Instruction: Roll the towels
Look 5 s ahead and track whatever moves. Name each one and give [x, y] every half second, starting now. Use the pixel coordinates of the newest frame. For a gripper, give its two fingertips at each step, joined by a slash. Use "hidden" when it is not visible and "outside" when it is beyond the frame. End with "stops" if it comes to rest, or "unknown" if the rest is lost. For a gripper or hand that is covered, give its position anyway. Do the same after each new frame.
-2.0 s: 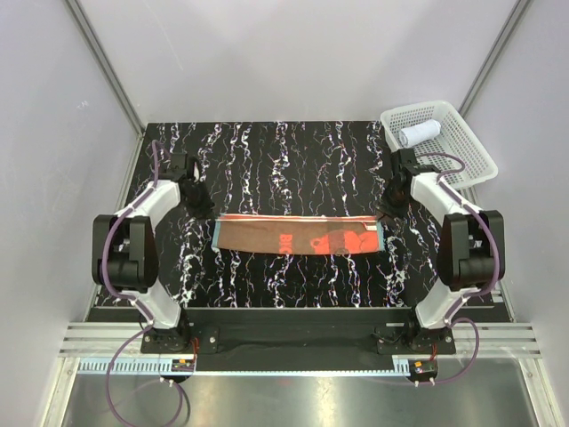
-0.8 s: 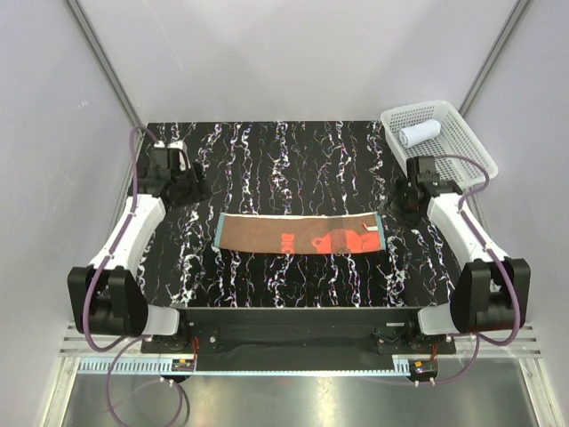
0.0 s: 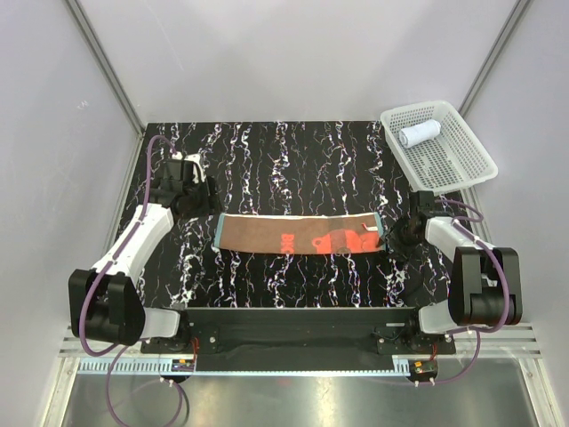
brown and orange towel: [299, 234] [300, 233] [301, 233] [302, 232] [296, 231] [283, 231] [275, 232] [269, 236] stops
robot's left gripper: [202, 212]/[221, 209] [203, 212]/[223, 209] [204, 213]/[224, 210] [206, 214]/[226, 212] [201, 216]/[222, 214] [194, 214]/[215, 211] [191, 215]/[213, 211] [191, 216]/[213, 212] [190, 216]/[212, 212] [188, 216]/[211, 212] [194, 215]/[216, 213]
robot's right gripper: [379, 246]/[388, 256] [381, 243]/[388, 250] [382, 244]/[383, 244] [390, 239]/[390, 239] [347, 204]/[347, 204] [283, 204]/[283, 204] [262, 214]/[262, 214] [248, 228]/[248, 228] [237, 251]/[242, 251] [227, 246]/[245, 243] [273, 233]/[292, 233]

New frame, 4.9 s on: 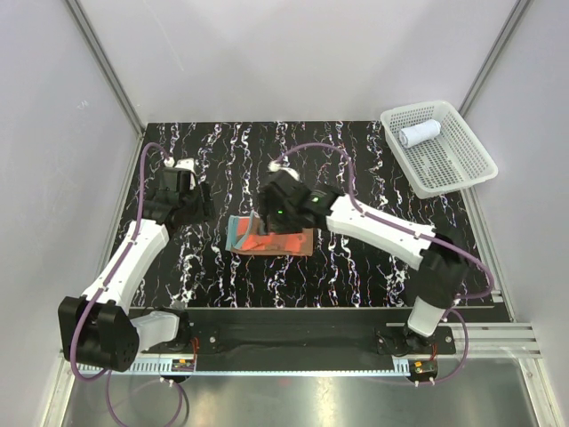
robot's left gripper: [192, 216]/[214, 213] [218, 223]/[238, 223] [238, 222]/[256, 223] [252, 226]/[252, 226] [239, 223]/[239, 223] [224, 225]/[241, 225] [243, 219]/[252, 219] [249, 250]/[254, 250] [242, 249]/[249, 247] [232, 231]/[250, 228] [248, 226]/[274, 222]
robot's right gripper: [260, 232]/[280, 231] [299, 243]/[316, 244] [304, 247]/[319, 249] [304, 250]/[313, 251] [308, 255]/[316, 256] [308, 258]/[322, 260] [305, 231]/[306, 231] [307, 252]/[307, 252] [305, 252]/[305, 252] [305, 223]/[321, 230] [339, 227]/[360, 237]

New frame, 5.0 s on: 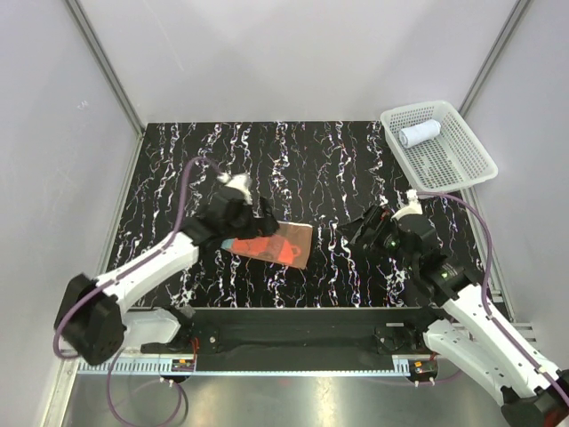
robot's left gripper: [251, 228]/[278, 225] [288, 241]/[313, 252] [298, 254]/[310, 261] [299, 258]/[311, 264] [304, 261]/[304, 261] [305, 262]/[305, 262] [299, 273]/[299, 273] [295, 270]/[295, 270] [292, 270]/[292, 270] [281, 273]/[281, 273] [279, 274]/[279, 274]
robot's right gripper: [339, 228]/[360, 239] [344, 233]/[368, 245] [353, 232]/[378, 245] [352, 233]/[377, 246] [353, 231]/[378, 244] [343, 220]/[369, 232] [307, 242]/[330, 252] [308, 250]/[316, 253] [311, 241]/[319, 244] [321, 222]/[330, 225] [295, 247]/[297, 248]

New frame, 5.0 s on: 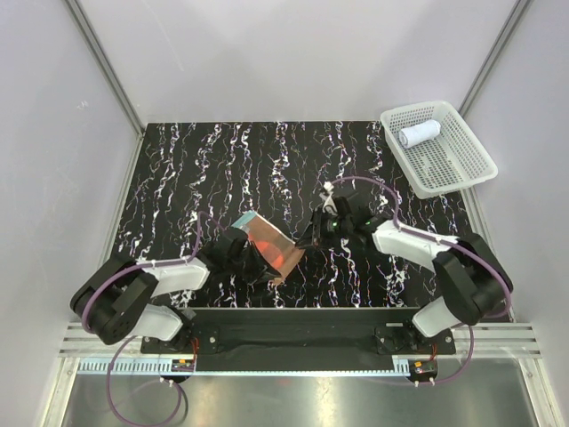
robot's left gripper: [279, 274]/[279, 274] [278, 272]/[278, 272] [276, 272]/[276, 272] [252, 270]/[267, 260] [260, 256]/[279, 258] [273, 271]/[279, 272] [276, 278]/[280, 278] [267, 276]/[273, 275] [246, 277]/[264, 271] [252, 263]/[269, 263] [268, 268]/[282, 270]
robot's right gripper: [296, 245]/[299, 246] [283, 252]/[285, 253] stops

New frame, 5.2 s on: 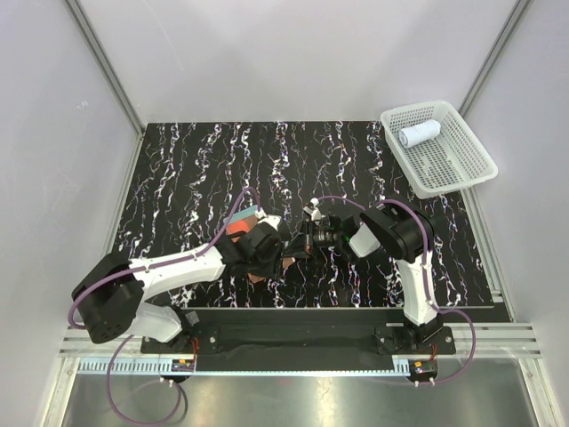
brown and orange towel: [258, 244] [258, 243] [260, 241] [266, 236] [274, 241] [284, 253] [289, 260] stops
robot's left gripper: [268, 269]/[282, 272] [264, 268]/[278, 271] [265, 266]/[279, 269] [273, 259]/[275, 259] [287, 269]/[288, 270] [304, 283]/[305, 282] [307, 282]/[309, 281] [307, 282]/[309, 282] [284, 271]/[301, 271] [289, 272]/[305, 283] [287, 284]/[301, 296]
robot's right gripper: [282, 254]/[282, 254] [282, 255]/[282, 255] [282, 255]/[282, 255] [286, 240]/[289, 242] [320, 231]/[332, 234] [326, 257]/[341, 260] [314, 271]/[329, 274] [314, 270]/[314, 270] [311, 267]/[311, 267] stops

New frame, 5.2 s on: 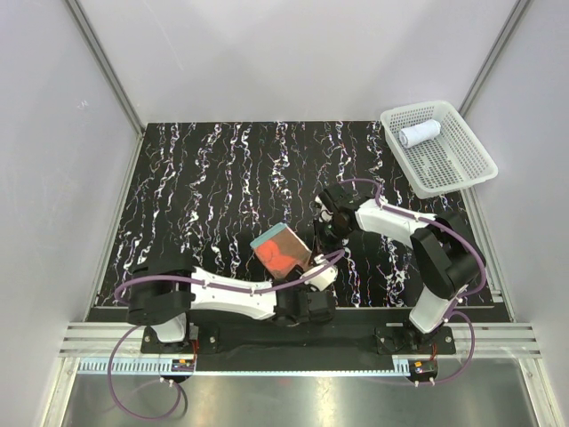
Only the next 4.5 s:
robot's left gripper: [288, 285]/[301, 296] [293, 292]/[295, 294] [300, 291]/[302, 292] [303, 286]/[305, 286] [303, 269]/[305, 269] [302, 266]/[303, 265] [302, 265]/[303, 264] [287, 265]/[298, 260] [287, 256]/[304, 261] [296, 267]/[311, 276]
robot's right gripper: [312, 265]/[312, 265] [311, 265]/[311, 265] [317, 260]/[332, 263] [322, 229]/[345, 232] [313, 254]/[330, 262] [306, 251]/[318, 259] [305, 254]/[308, 257] [307, 258]/[307, 258] [304, 258]/[304, 258] [308, 263]/[308, 263]

